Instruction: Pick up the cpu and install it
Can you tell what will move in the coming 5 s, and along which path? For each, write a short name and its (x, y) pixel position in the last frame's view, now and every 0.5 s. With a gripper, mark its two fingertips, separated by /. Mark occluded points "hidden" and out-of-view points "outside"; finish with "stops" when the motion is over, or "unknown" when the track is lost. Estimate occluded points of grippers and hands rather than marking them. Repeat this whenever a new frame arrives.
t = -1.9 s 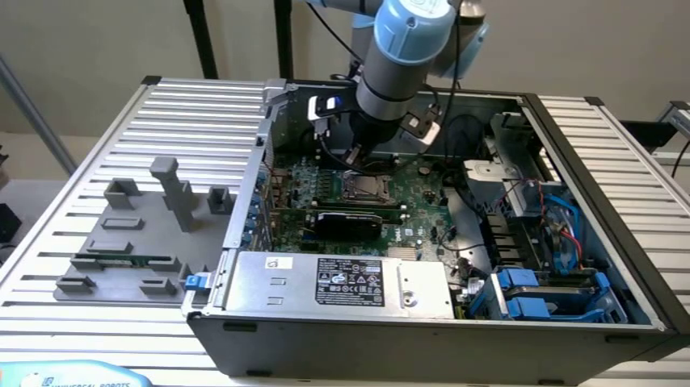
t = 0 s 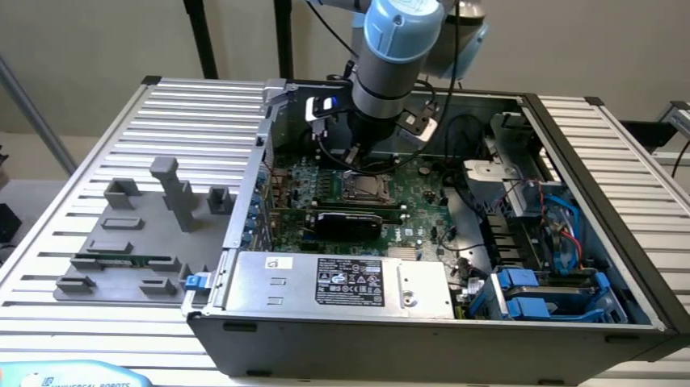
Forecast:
gripper: (358, 164)/(359, 164) (360, 165)/(360, 165) (361, 166)/(361, 166) (361, 167)/(362, 167) (362, 168)/(362, 167) (362, 168)/(362, 168) (364, 169)/(364, 169) (365, 170)/(365, 169) (367, 170)/(367, 170) stops

